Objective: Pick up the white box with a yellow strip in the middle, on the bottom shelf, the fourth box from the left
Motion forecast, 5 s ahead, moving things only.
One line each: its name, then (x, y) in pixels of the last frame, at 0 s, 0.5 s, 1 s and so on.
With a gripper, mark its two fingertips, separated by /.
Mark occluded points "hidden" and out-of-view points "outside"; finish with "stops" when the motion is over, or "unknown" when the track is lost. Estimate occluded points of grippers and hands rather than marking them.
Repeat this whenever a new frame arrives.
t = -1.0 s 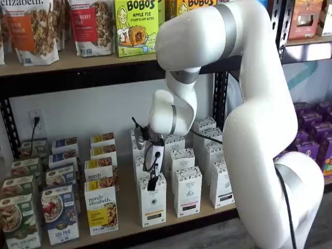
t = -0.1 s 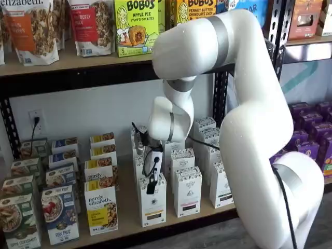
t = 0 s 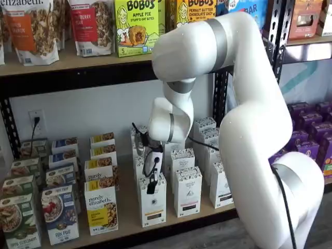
gripper: (151, 192)/(147, 174) (151, 191)/(146, 174) (150, 191)/(146, 174) (152, 192)/(148, 177) (153, 195)/(148, 179) (153, 196)/(149, 180) (152, 194)/(149, 182) (154, 194)/(151, 183) stops

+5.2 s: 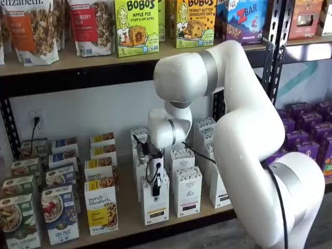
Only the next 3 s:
white box with yellow strip: (155, 198) (158, 202) (162, 203) (166, 203) (169, 195) (172, 185) (176, 176)
gripper: (156, 192)/(154, 183) (159, 195)/(156, 186) (164, 197)/(161, 188) (168, 196)/(165, 187) (172, 187)/(168, 177) (174, 175)/(171, 166) (178, 167)/(174, 158)

